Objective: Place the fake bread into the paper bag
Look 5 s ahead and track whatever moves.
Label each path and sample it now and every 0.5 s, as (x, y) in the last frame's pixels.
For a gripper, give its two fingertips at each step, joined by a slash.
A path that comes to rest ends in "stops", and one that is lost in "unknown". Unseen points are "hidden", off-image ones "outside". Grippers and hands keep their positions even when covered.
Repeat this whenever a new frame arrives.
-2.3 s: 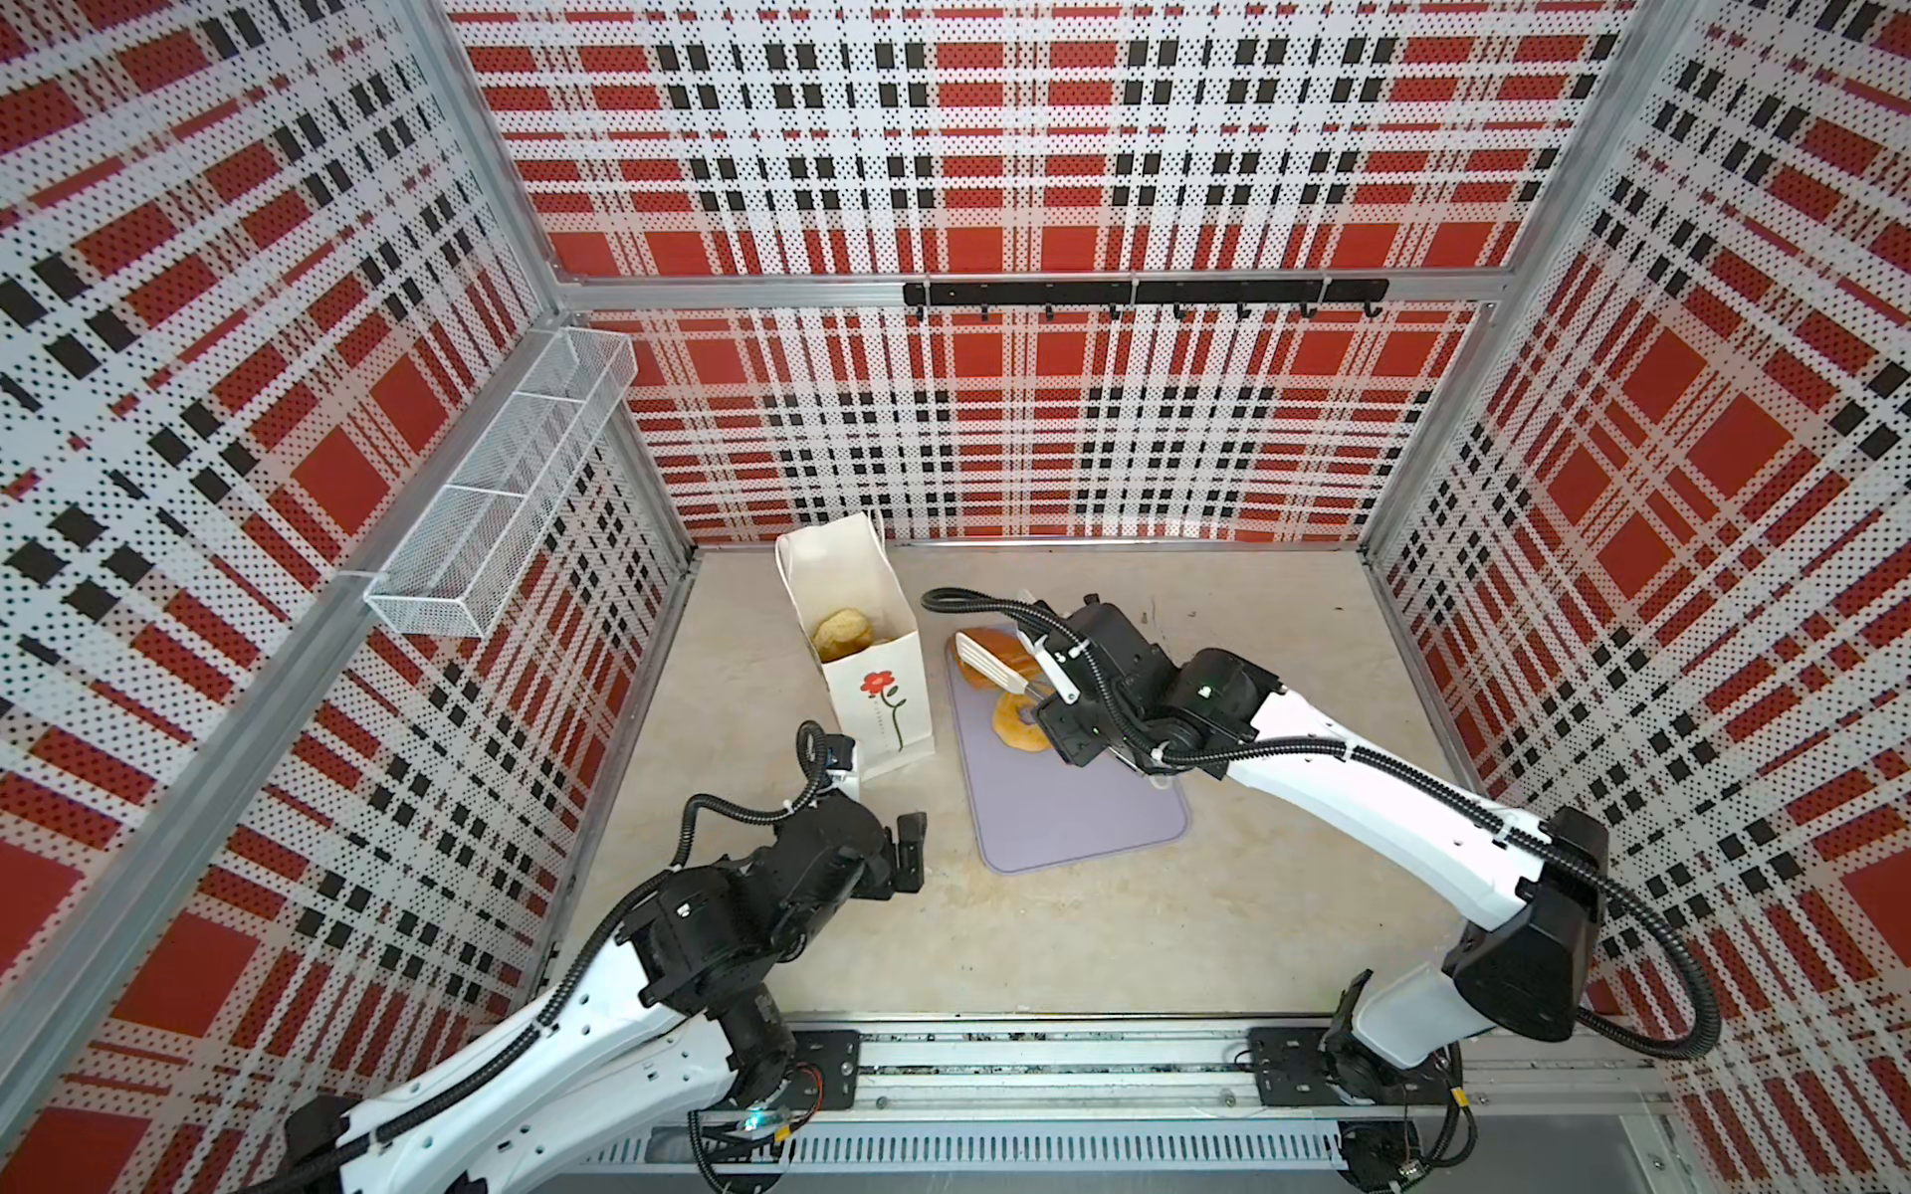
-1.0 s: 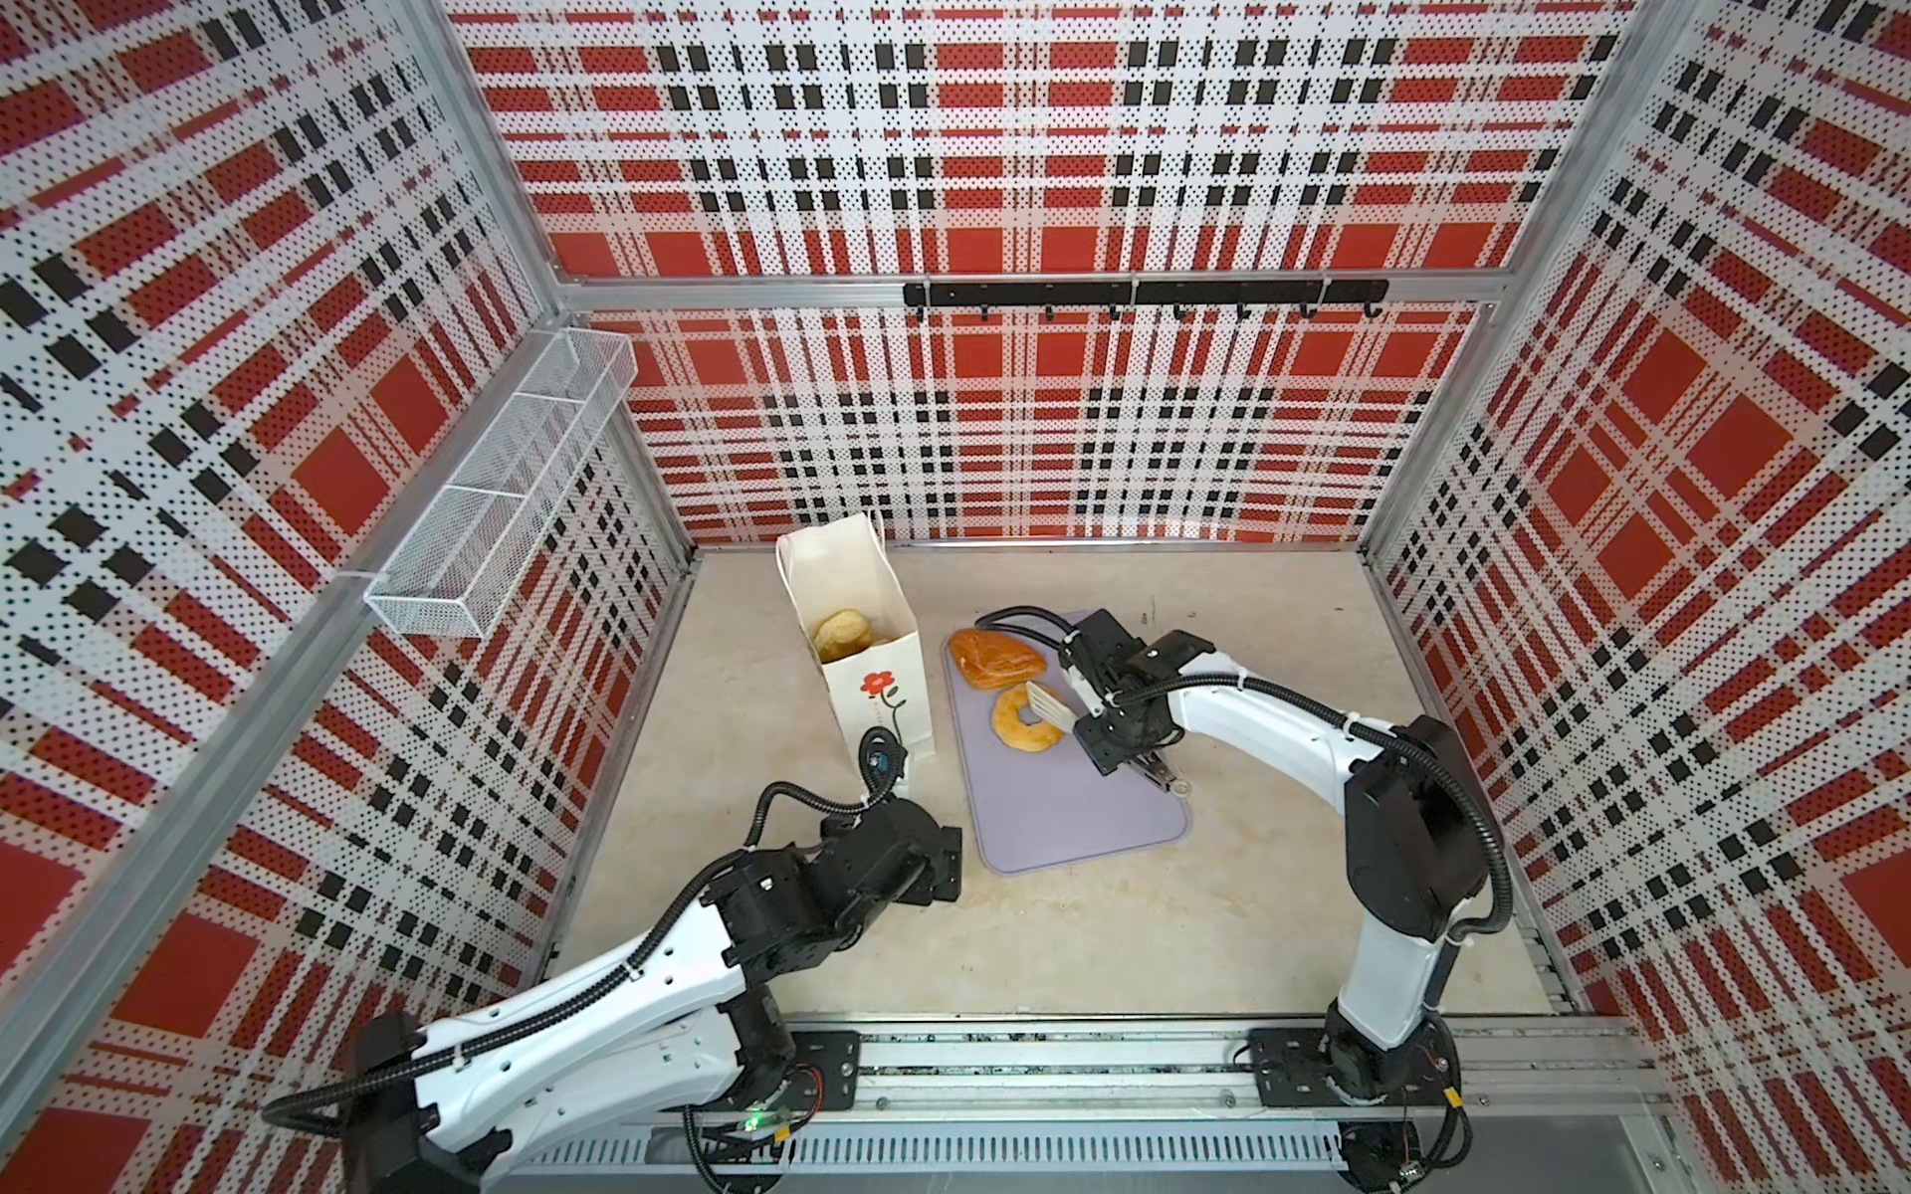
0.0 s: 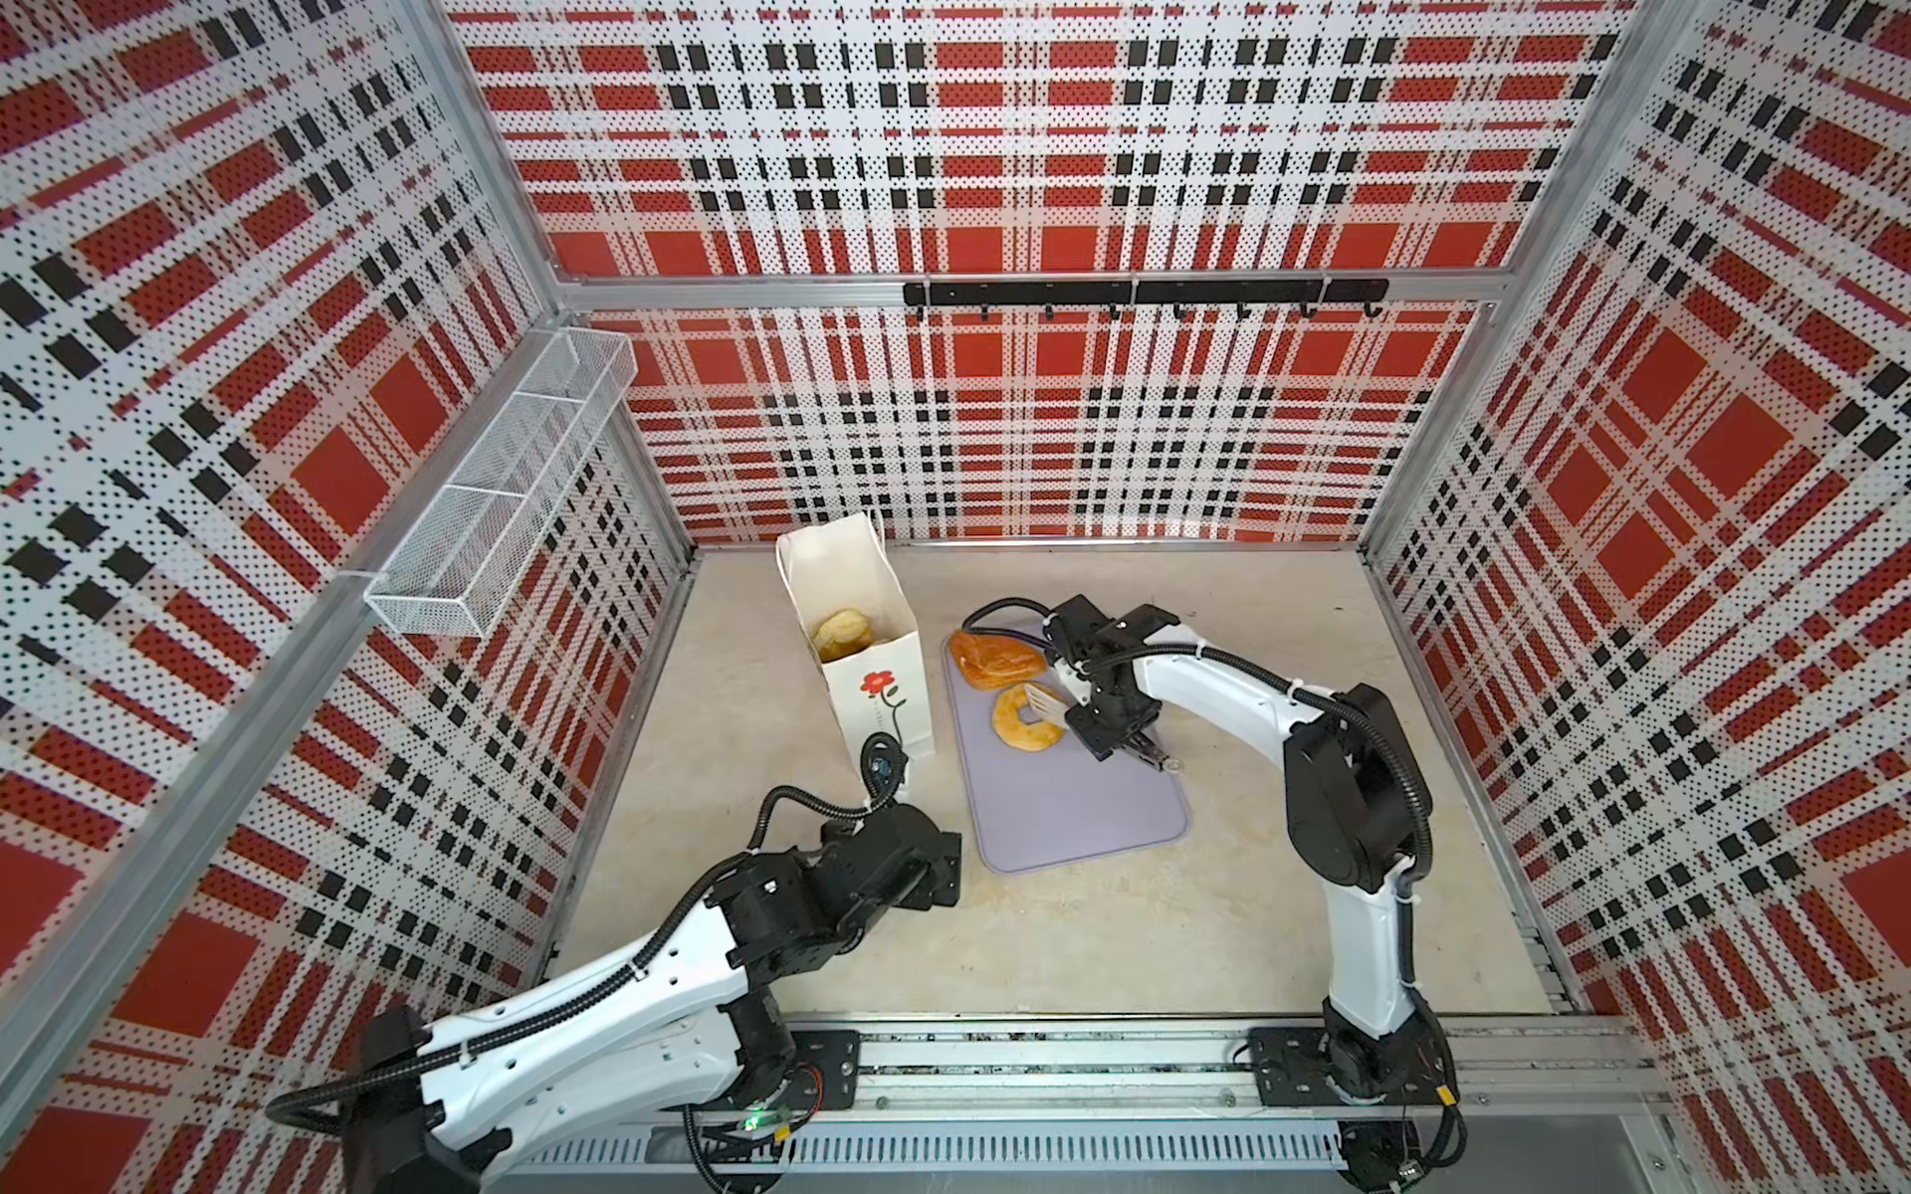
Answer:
ring-shaped yellow bread: (1027, 716) (1027, 716) (1031, 714) (1025, 711) (1012, 707) (982, 687) (952, 633) (886, 601) (853, 601) stops
white-tipped metal tongs: (1096, 722) (1093, 719) (1104, 724) (1106, 729) (1102, 734) (1078, 722) (1060, 678) (1000, 641) (963, 633) (953, 620) (956, 618)
robot's left gripper: (875, 835)/(955, 844) (875, 835)/(955, 844) (871, 837)/(951, 844) (868, 835)/(948, 841) (871, 828)/(951, 836) (857, 797)/(941, 805) (827, 769)/(915, 778) (774, 765)/(863, 760) (770, 782)/(856, 773) stops
robot's right gripper: (1098, 749)/(1124, 729) (1098, 745)/(1119, 727) (1102, 745)/(1114, 734) (1107, 749)/(1119, 739) (1090, 754)/(1103, 744) (1064, 741)/(1078, 730) (1039, 697)/(1055, 684) (971, 662)/(988, 646) (945, 650)/(963, 634) (940, 638)/(958, 621) (933, 636)/(964, 607)

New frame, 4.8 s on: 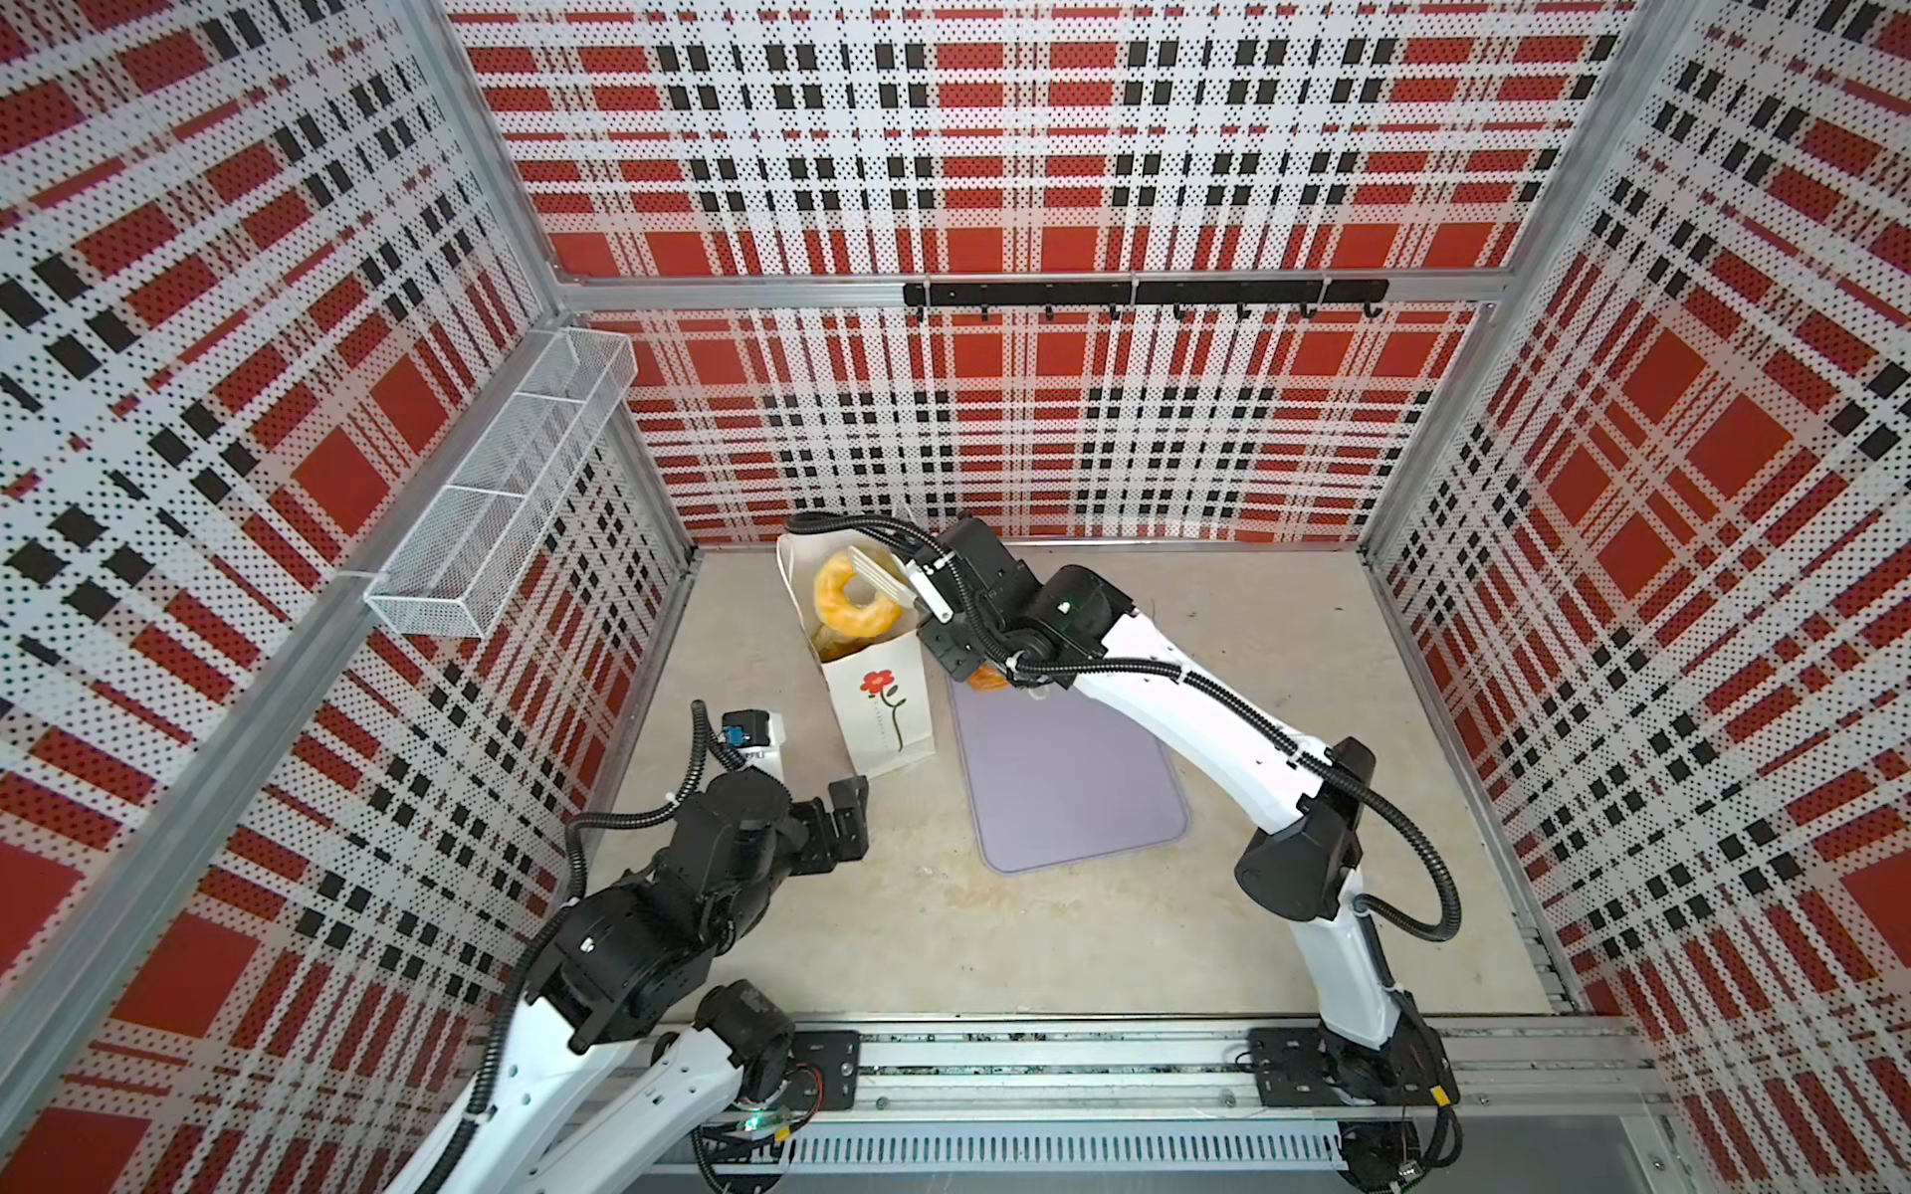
white-tipped metal tongs: (950, 615) (966, 622) (989, 633) (1043, 666) (1111, 705) (1136, 709) (1131, 716) (1118, 705) (1098, 688) (1093, 696) (1095, 706)
robot's left gripper: (778, 794)/(863, 785) (777, 797)/(861, 787) (774, 810)/(856, 799) (798, 816)/(880, 811) (838, 825)/(919, 825) (860, 825)/(940, 827) (875, 830)/(954, 833) (882, 832)/(960, 836) stops
robot's right gripper: (934, 632)/(960, 608) (929, 645)/(964, 612) (983, 645)/(1020, 610) (1054, 689)/(1087, 655) (1111, 729)/(1143, 697) (1126, 734)/(1158, 708) (1125, 742)/(1154, 716) (1108, 727)/(1135, 699) (1095, 718)/(1118, 688) (1083, 719)/(1103, 693) (1088, 757)/(1107, 730)

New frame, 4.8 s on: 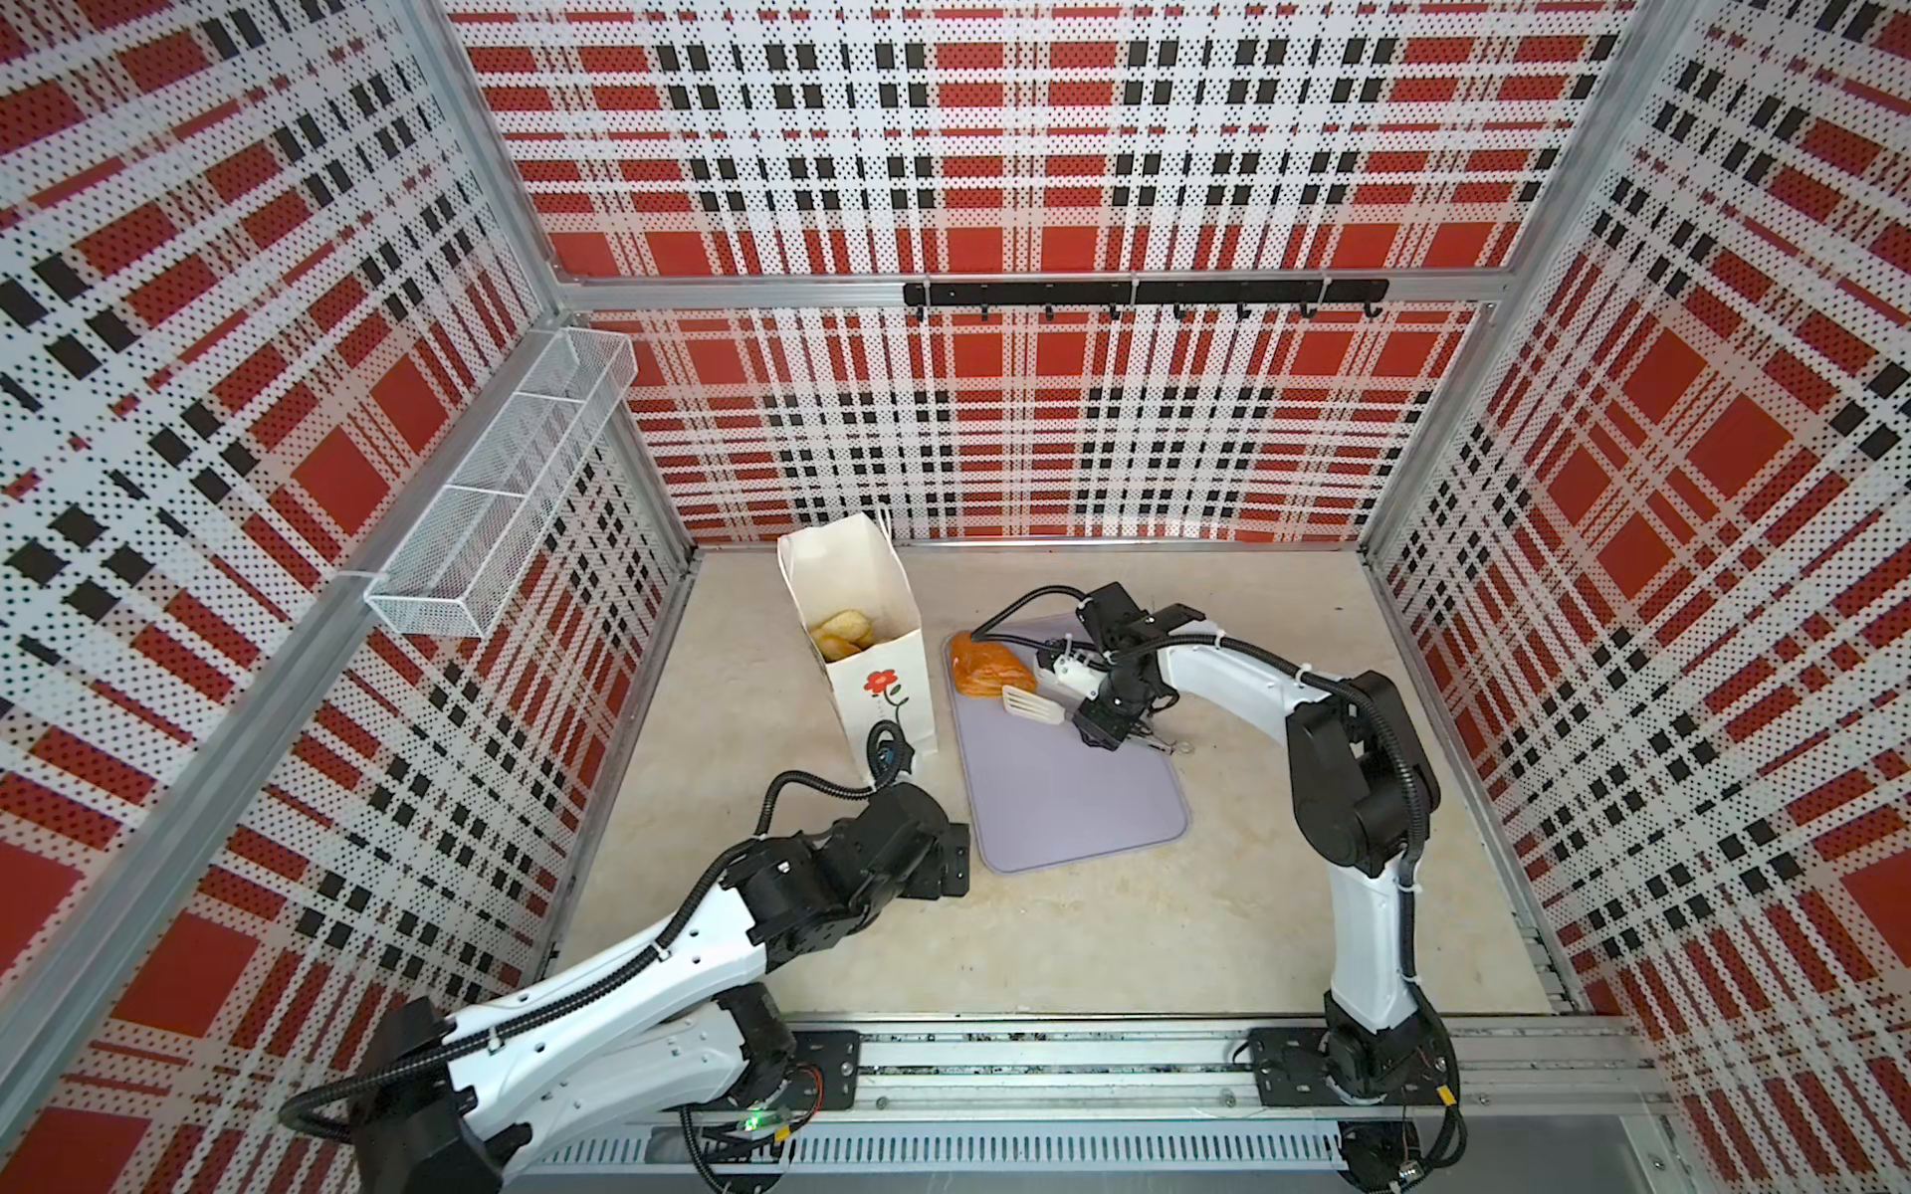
orange-brown croissant: (991, 666) (991, 666) (991, 666) (990, 667) (995, 672) (1013, 682) (1027, 682) (1026, 650) (1009, 627) (947, 600) (884, 573)
white-tipped metal tongs: (1096, 707) (1093, 705) (1078, 699) (1069, 698) (1078, 708) (1101, 724) (1120, 734) (1122, 717) (1108, 703) (1062, 684) (1016, 664)
robot's left gripper: (888, 837)/(966, 842) (888, 840)/(966, 845) (887, 841)/(964, 845) (887, 842)/(965, 847) (892, 844)/(970, 850) (891, 837)/(969, 844) (886, 825)/(966, 831) (877, 811)/(958, 818) (857, 781)/(941, 790) (827, 760)/(915, 770) (774, 757)/(865, 756)
robot's right gripper: (1086, 743)/(1105, 717) (1092, 743)/(1114, 714) (1072, 728)/(1094, 697) (1059, 721)/(1078, 694) (1069, 731)/(1081, 711) (1098, 751)/(1111, 735) (1112, 754)/(1124, 741) (1107, 738)/(1120, 727) (1101, 731)/(1115, 720) (1068, 696)/(1082, 682) (997, 682)/(1012, 665)

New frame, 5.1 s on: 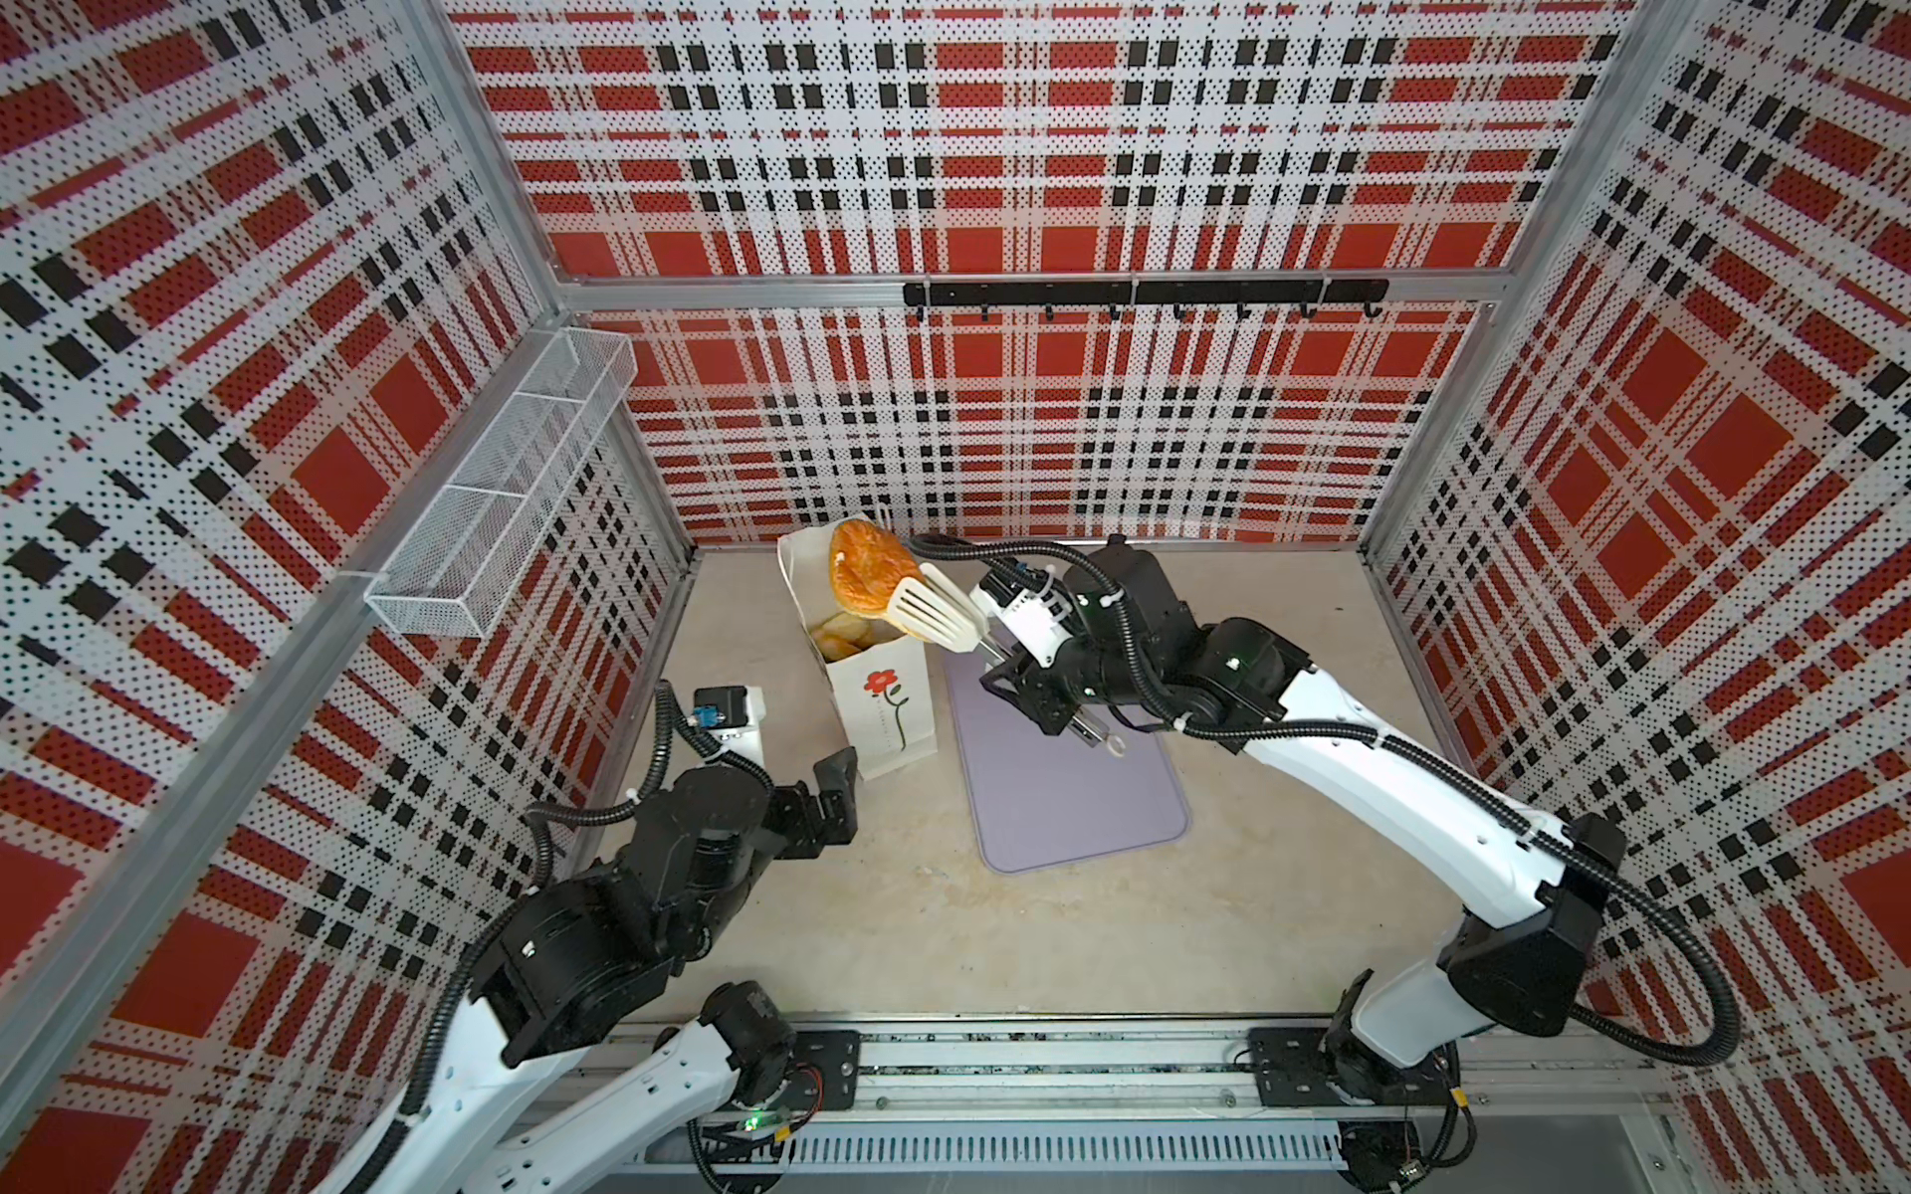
orange-brown croissant: (872, 567) (833, 561) (830, 556) (843, 586) (868, 629) (884, 624) stops
white-tipped metal tongs: (1006, 660) (960, 648) (949, 640) (948, 632) (975, 629) (1059, 654) (1177, 707) (1223, 733) (1222, 740) (1218, 755) (1216, 767)
robot's left gripper: (761, 760)/(853, 756) (750, 775)/(840, 767) (750, 782)/(840, 773) (751, 786)/(840, 777) (752, 786)/(842, 778) (755, 800)/(844, 791) (760, 810)/(846, 799) (765, 816)/(850, 800) stops
robot's right gripper: (982, 686)/(995, 669) (935, 675)/(950, 659) (931, 659)/(946, 645) (929, 661)/(954, 639) (935, 658)/(968, 628) (1062, 670)/(1097, 641) (1187, 735)/(1226, 721) (1214, 754)/(1254, 750) (1212, 759)/(1250, 757) (1202, 770)/(1250, 769) (1193, 752)/(1264, 752)

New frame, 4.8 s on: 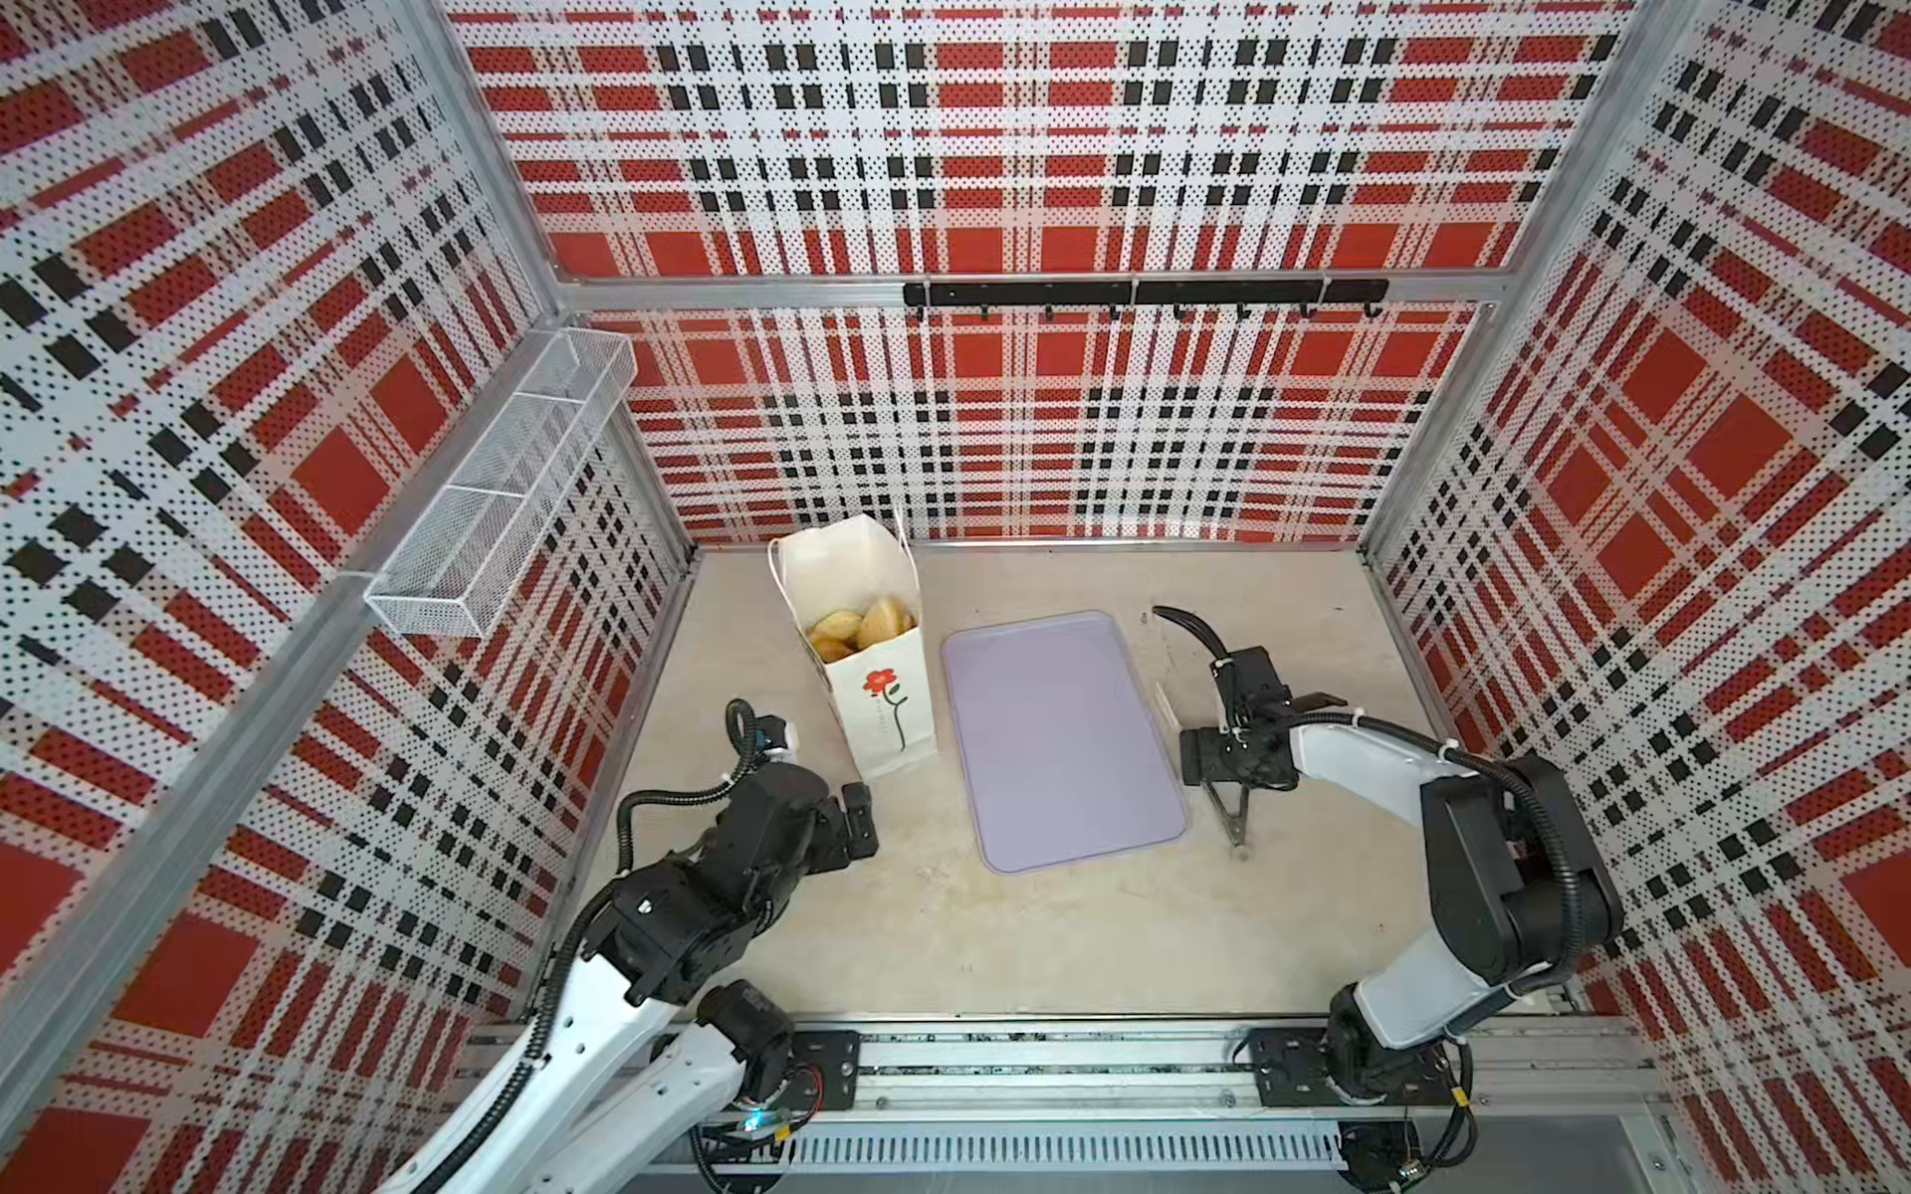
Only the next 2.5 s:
robot's left gripper: (782, 811)/(864, 795) (754, 806)/(837, 780) (706, 791)/(787, 756) (719, 747)/(796, 726) (753, 727)/(826, 718) (755, 692)/(827, 684)
robot's right gripper: (1190, 766)/(1256, 765) (1223, 722)/(1299, 715) (1231, 718)/(1306, 712) (1240, 696)/(1313, 693) stops

